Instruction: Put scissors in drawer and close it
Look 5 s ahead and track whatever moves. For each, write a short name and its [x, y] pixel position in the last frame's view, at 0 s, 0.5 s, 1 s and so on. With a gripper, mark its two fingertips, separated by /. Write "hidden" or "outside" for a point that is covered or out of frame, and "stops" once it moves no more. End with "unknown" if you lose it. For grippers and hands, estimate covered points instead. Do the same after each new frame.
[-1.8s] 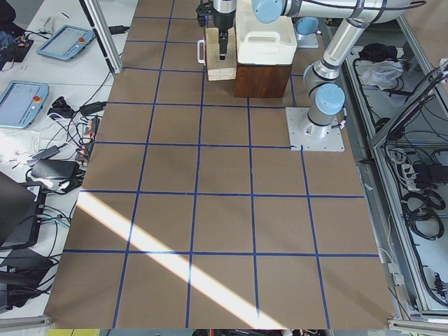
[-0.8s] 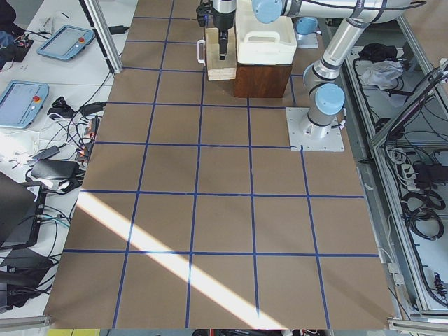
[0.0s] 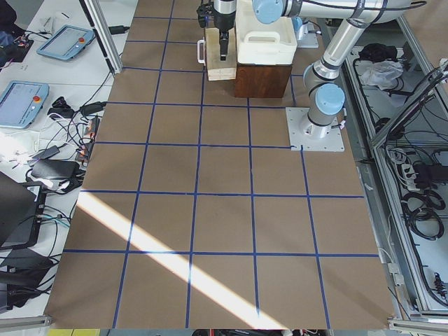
robot's right gripper: outside outside [223, 2]/[210, 4] [225, 7]/[212, 8] [224, 8]/[213, 9] [222, 8]/[214, 9] [220, 9]/[216, 9] [218, 5]/[214, 5] outside outside [218, 17]/[212, 16]

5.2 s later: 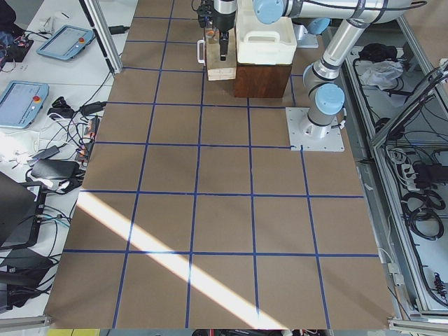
orange-handled scissors: [214, 29] [216, 36] [218, 43] [220, 50] [220, 52] [220, 54] stops
robot's left gripper: [223, 61]/[223, 46] [223, 60]/[223, 46] [224, 59]/[224, 44] [223, 59]/[223, 44] [222, 62]/[222, 47] [222, 65]/[221, 50] [223, 67]/[222, 53] [222, 67]/[222, 53] [221, 68]/[221, 53] [220, 67]/[219, 53] [212, 65]/[210, 50]
robot's right gripper: [220, 28]/[214, 27] [222, 38]/[216, 37] [225, 44]/[219, 44] [227, 48]/[221, 48] [225, 51]/[219, 50] [224, 53]/[219, 53] [224, 55]/[219, 54] [228, 54]/[216, 54] [231, 44]/[213, 43] [224, 25]/[206, 23] outside

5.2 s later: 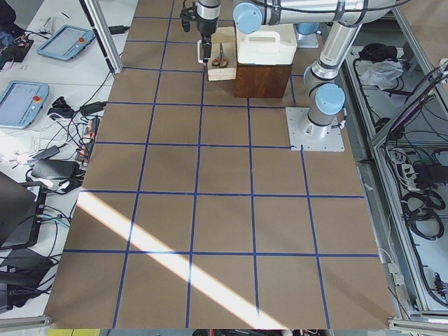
wooden drawer with white handle: [221, 53] [221, 53] [221, 53] [221, 53] [221, 53] [222, 53] [223, 53] [226, 52] [230, 52] [234, 52] [239, 51]
robot's left gripper: [205, 63]/[204, 48] [193, 57]/[192, 43] [188, 61]/[186, 48] [190, 68]/[187, 56] [195, 69]/[191, 58] [199, 68]/[195, 57] [203, 66]/[199, 56] [207, 65]/[203, 55] [211, 65]/[208, 55] [217, 64]/[214, 55] [222, 64]/[219, 55]

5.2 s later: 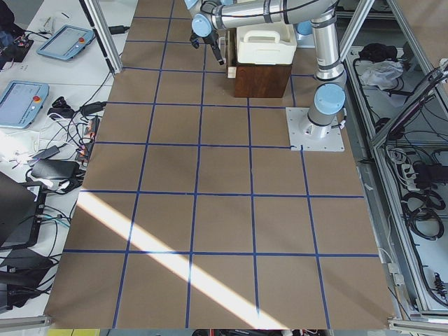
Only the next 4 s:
robot's left gripper: [224, 65]/[222, 56] [229, 64]/[226, 56] [231, 64]/[228, 56] [217, 61]/[214, 52] [196, 59]/[195, 47] [185, 58]/[186, 44] [189, 57]/[192, 43] [201, 62]/[202, 47] [203, 64]/[204, 49]

